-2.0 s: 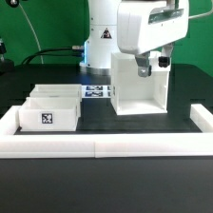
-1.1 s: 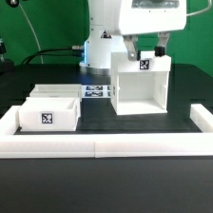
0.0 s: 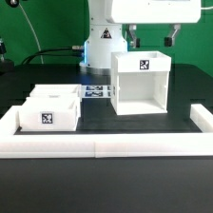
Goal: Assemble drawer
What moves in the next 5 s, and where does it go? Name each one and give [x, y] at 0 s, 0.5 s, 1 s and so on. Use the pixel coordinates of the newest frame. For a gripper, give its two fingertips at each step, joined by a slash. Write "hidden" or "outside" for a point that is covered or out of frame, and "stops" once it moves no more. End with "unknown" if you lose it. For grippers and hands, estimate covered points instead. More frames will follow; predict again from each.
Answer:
large white drawer housing: [140, 83] [140, 83] [140, 83] [140, 83] [140, 83] [143, 88] [147, 95] [156, 100] [161, 102] [163, 103] [159, 100]
gripper: [138, 47]/[166, 46] [148, 54]/[175, 53] [147, 63]/[174, 62] [159, 63]/[163, 63] [160, 63]/[162, 63] [160, 66]/[162, 66] [167, 72]/[169, 72] [183, 78]/[185, 78] [188, 80]/[190, 80] [191, 79]/[193, 79] [194, 78]/[196, 78]

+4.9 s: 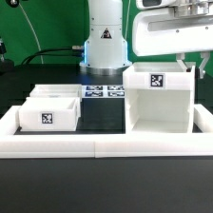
large white drawer housing: [159, 101] [161, 98] [165, 97] [171, 96] [177, 96] [180, 98] [181, 100] [183, 102] [185, 104] stops
gripper: [193, 78]/[195, 78] [194, 78]/[196, 78] [185, 76]/[187, 76] [190, 76]/[191, 76] [192, 81]/[193, 81] [193, 80]/[194, 80] [198, 85]/[199, 86] [200, 87]/[201, 88] [205, 90]/[206, 90] [204, 90]/[206, 91] [199, 86]/outside

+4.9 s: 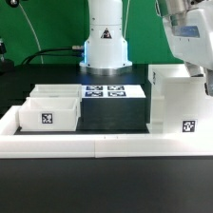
gripper: [200, 87]/[211, 93] [186, 75]/[207, 79] [171, 59]/[196, 58] [154, 62]/[193, 58] [139, 67]/[180, 60] [126, 65]/[166, 60] [89, 70]/[125, 68] [89, 71]/[125, 69] [77, 80]/[112, 79] [66, 96]/[101, 96] [65, 100]/[99, 100]

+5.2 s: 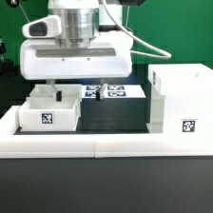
small white drawer with knob: [50, 114] [50, 114] [50, 114] [50, 114] [49, 113] [52, 109] [56, 103] [57, 105] [78, 111] [83, 113] [91, 115]
gripper: [60, 101]/[93, 100] [57, 113]/[90, 113] [58, 116]/[90, 116] [66, 116]/[82, 116] [73, 116]/[75, 116] [73, 116]/[75, 116] [78, 105]/[80, 104] [78, 105]/[80, 105] [94, 107]/[95, 107] [91, 108]/[92, 107] [92, 109]/[93, 108]

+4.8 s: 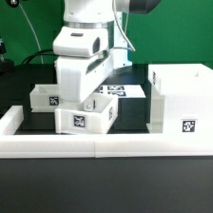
small white drawer with knob: [87, 114] [97, 116] [108, 118] [114, 120] [116, 120] [119, 120] [119, 121] [123, 122] [130, 122] [132, 123] [133, 123]
gripper: [90, 108]/[91, 108] [92, 109]/[92, 108] [100, 109]/[100, 108] [107, 111]/[107, 111] [109, 114]/[109, 113] [112, 115]/[112, 114] [113, 116]/[113, 116] [118, 117]/[118, 116] [121, 117]/[121, 116] stops

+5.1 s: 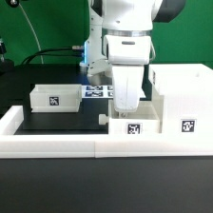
gripper: [122, 117]/[122, 116] [123, 117]/[123, 116] [123, 118]/[123, 117] [123, 118]/[123, 117] [122, 118]/[122, 117] [123, 117]/[123, 117] [123, 118]/[123, 117] [123, 119]/[123, 118] [124, 120]/[124, 119] stops

